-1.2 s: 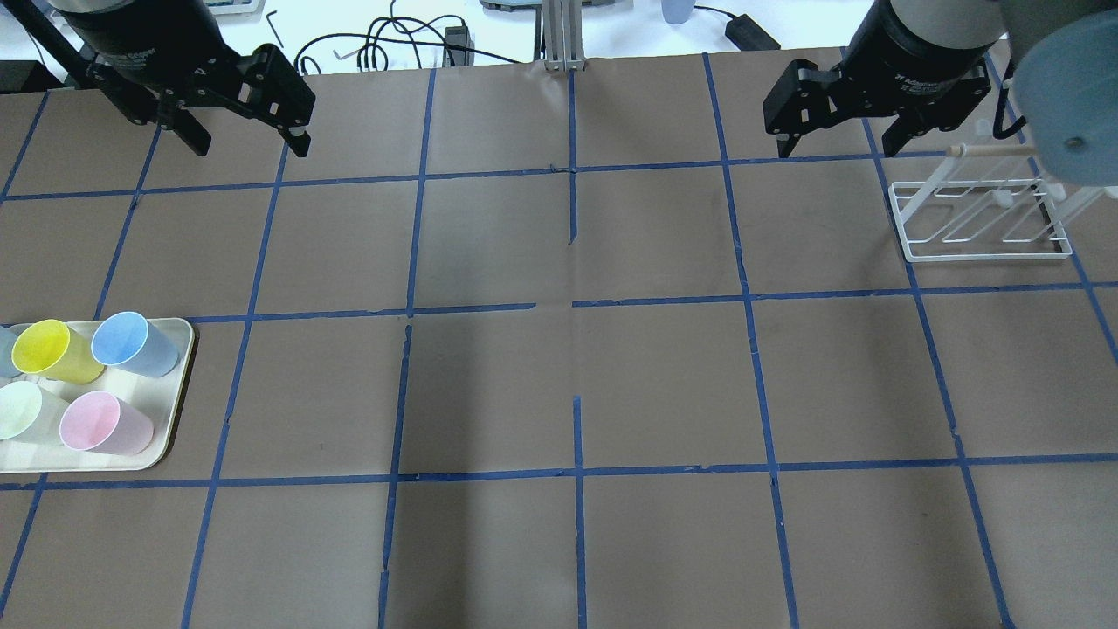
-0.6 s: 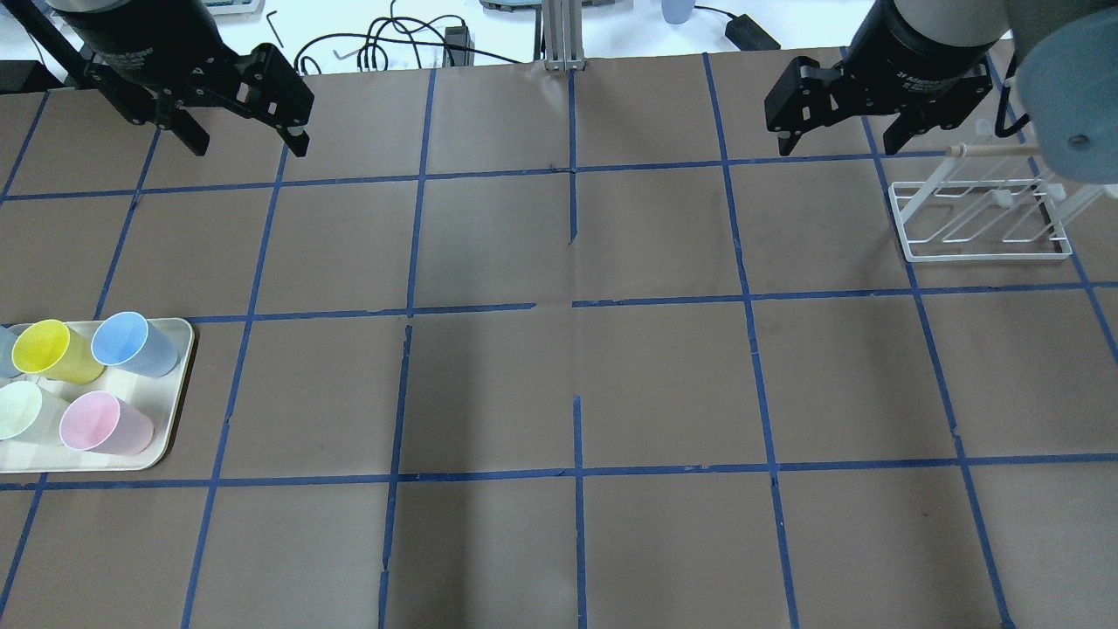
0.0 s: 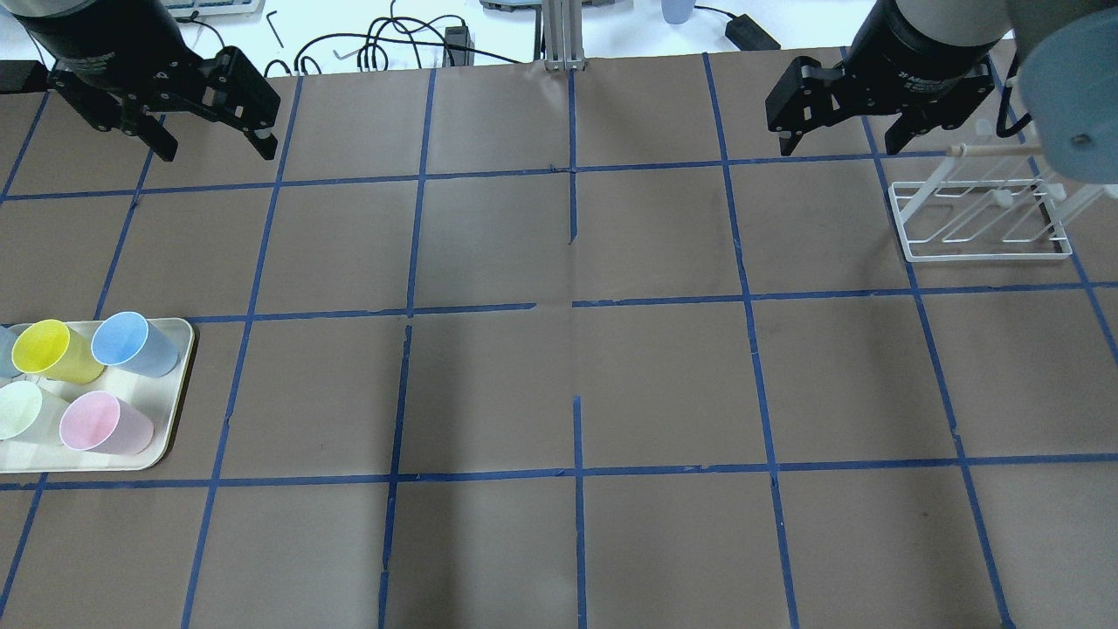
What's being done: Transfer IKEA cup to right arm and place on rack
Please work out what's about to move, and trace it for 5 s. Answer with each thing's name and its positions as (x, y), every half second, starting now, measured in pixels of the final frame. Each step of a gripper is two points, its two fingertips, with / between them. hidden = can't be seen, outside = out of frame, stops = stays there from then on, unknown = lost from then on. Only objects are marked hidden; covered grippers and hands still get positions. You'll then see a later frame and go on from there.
robot's left gripper: (177, 155)/(269, 153) (94, 162)/(178, 168) (28, 195)/(91, 213) outside/(25, 263) outside outside outside outside outside outside outside

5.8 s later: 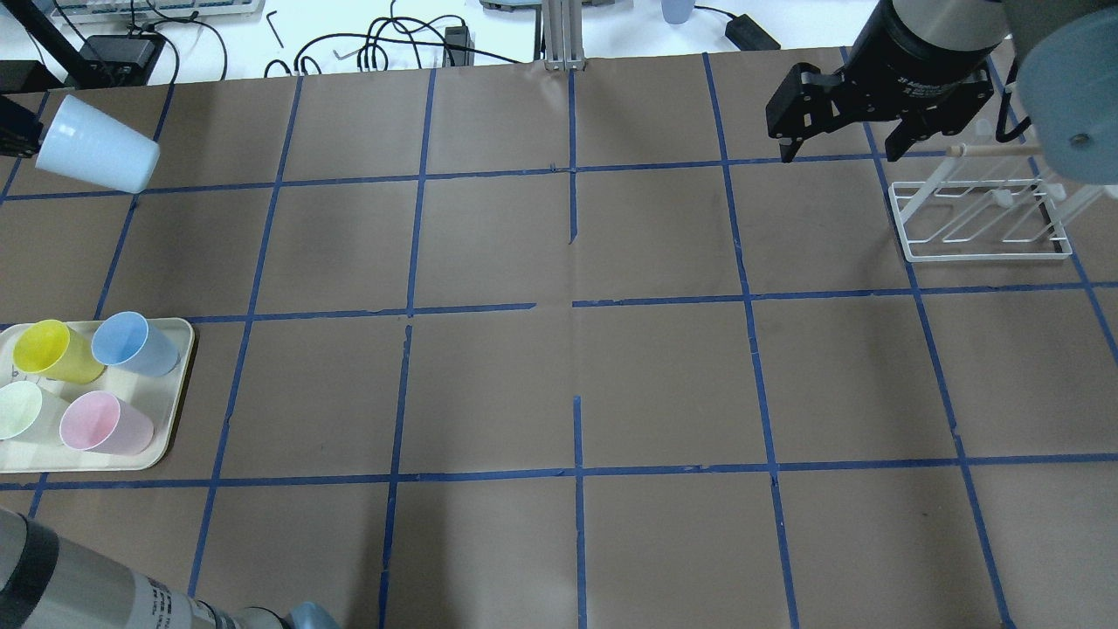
pale blue cup: (96, 147) (254, 98) (388, 99) (480, 102) (558, 114) (580, 107) (604, 104) (622, 101) stops
robot's left gripper: (82, 158)/(82, 157) (254, 117)/(253, 115) (386, 129)/(386, 127) (467, 127)/(467, 125) (548, 145)/(548, 143) (569, 142)/(569, 140) (594, 136)/(594, 133) (610, 133)/(610, 131) stops
robot's right gripper: (789, 152)/(886, 152) (788, 182)/(884, 183) (776, 181)/(860, 201) (794, 169)/(854, 223) (746, 128)/(770, 218) (735, 97)/(741, 201) (716, 82)/(713, 194) (674, 73)/(673, 189) (665, 51)/(663, 170) stops

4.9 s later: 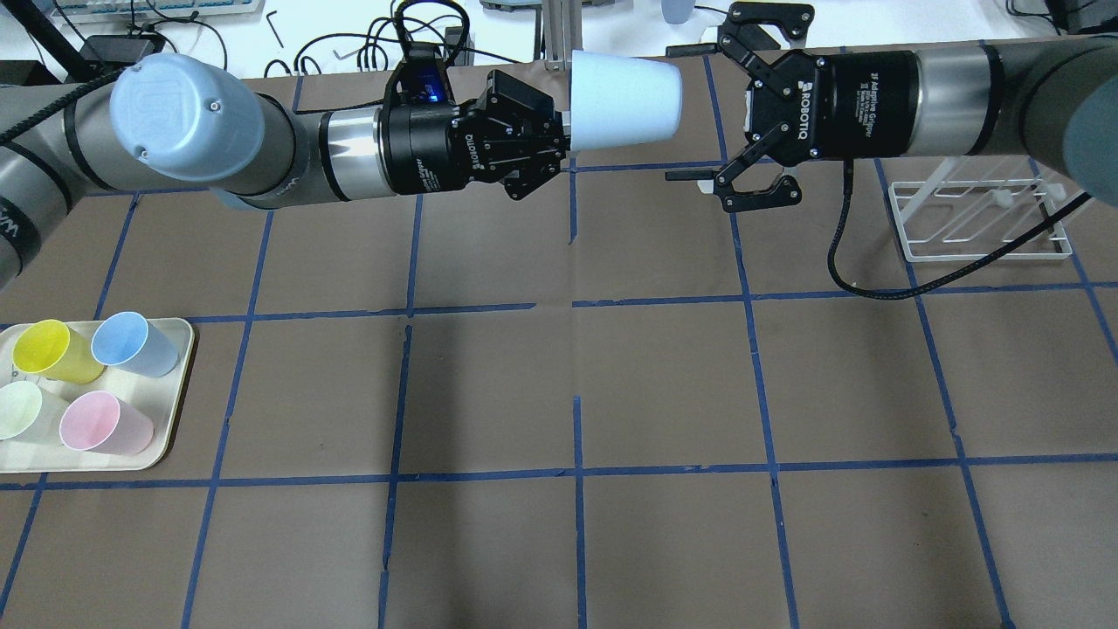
pale blue cup: (624, 101) (624, 101) (625, 100) (625, 102) (624, 106) (637, 116) (681, 143) (726, 170) (784, 189) (885, 182) (986, 175)
robot's left gripper: (611, 132)/(611, 130) (612, 131)/(612, 129) (612, 130)/(612, 128) (612, 130)/(612, 128) (611, 132)/(611, 117) (598, 135)/(597, 105) (579, 130)/(577, 95) (550, 130)/(547, 93) (487, 154)/(485, 120) (427, 173)/(434, 139) (345, 211)/(380, 185)
robot's right gripper: (664, 56)/(663, 168) (651, 56)/(652, 168) (647, 57)/(648, 158) (643, 64)/(644, 146) (643, 66)/(644, 146) (646, 65)/(648, 143) (657, 64)/(661, 140) (706, 93)/(725, 160) (785, 168)/(829, 207) (892, 200)/(952, 212) (979, 169)/(1045, 172)

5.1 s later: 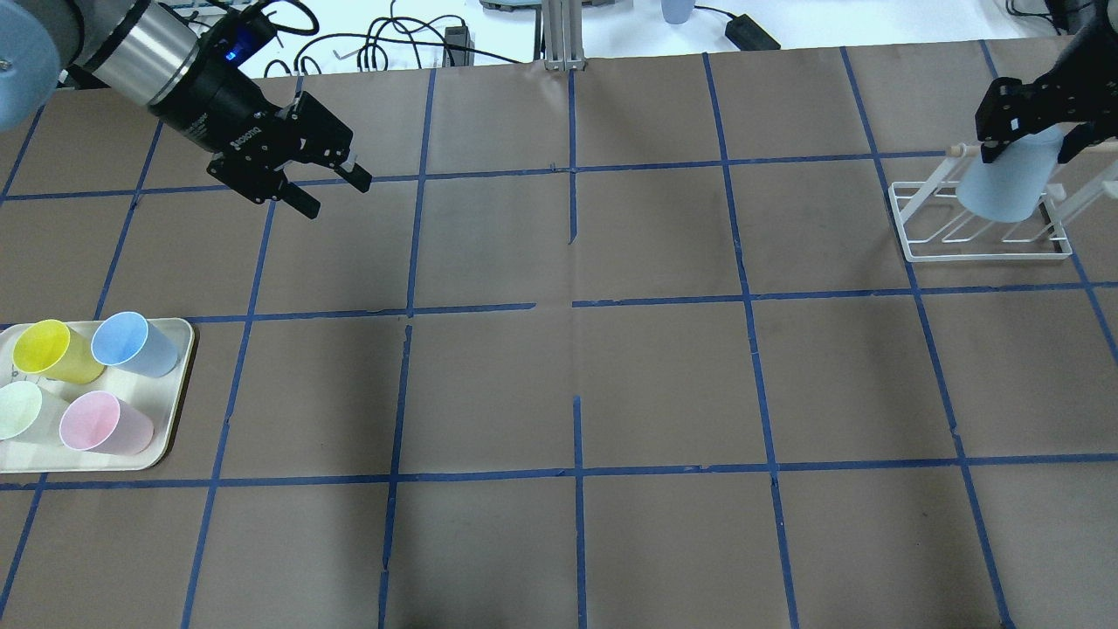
pale blue cup: (1011, 173) (1029, 164) (1027, 177) (1014, 187) (1002, 199) (990, 210) stops
robot's left gripper: (322, 212)/(367, 189) (271, 179)/(350, 183) (224, 167)/(315, 176) (212, 177)/(304, 177) (215, 188)/(307, 187) (218, 191)/(309, 190) (218, 190)/(309, 190) (216, 189)/(307, 189) (202, 182)/(295, 181) stops
robot's right gripper: (993, 152)/(1060, 153) (1018, 141)/(1083, 141) (1015, 154)/(1076, 154) (1008, 164)/(1066, 167) (1002, 167)/(1058, 170) (993, 168)/(1058, 171) (994, 171)/(1076, 175) (995, 188)/(1084, 192) (963, 159)/(1061, 159) (834, 138)/(933, 138) (796, 149)/(898, 146)

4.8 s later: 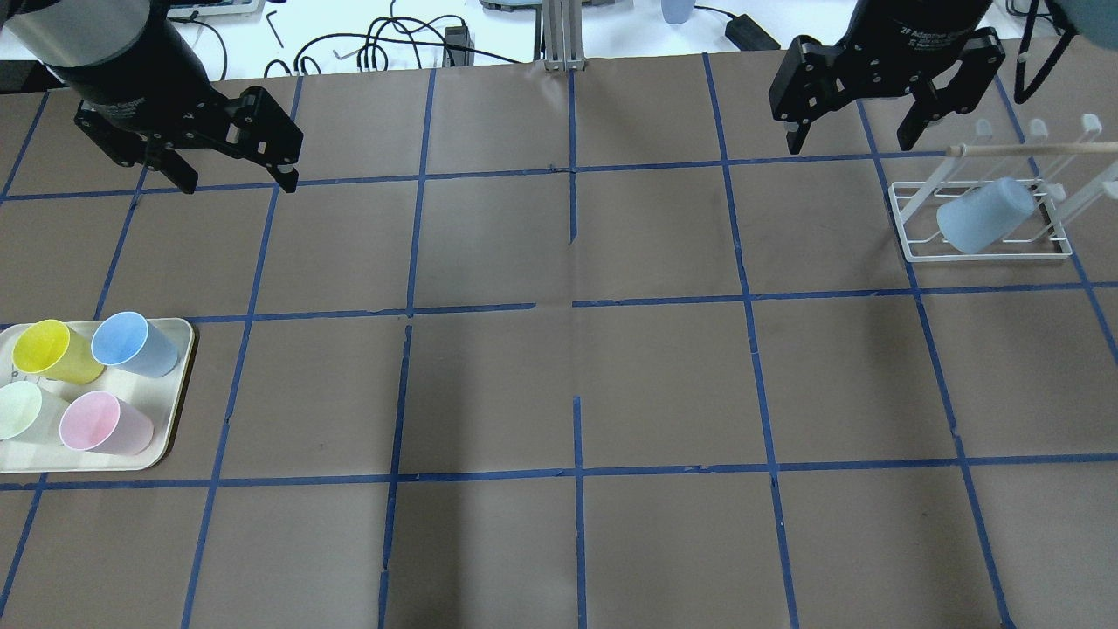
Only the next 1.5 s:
robot's right gripper: (799, 144)/(901, 141) (795, 136)/(897, 133) (781, 126)/(881, 122) (763, 131)/(863, 125)

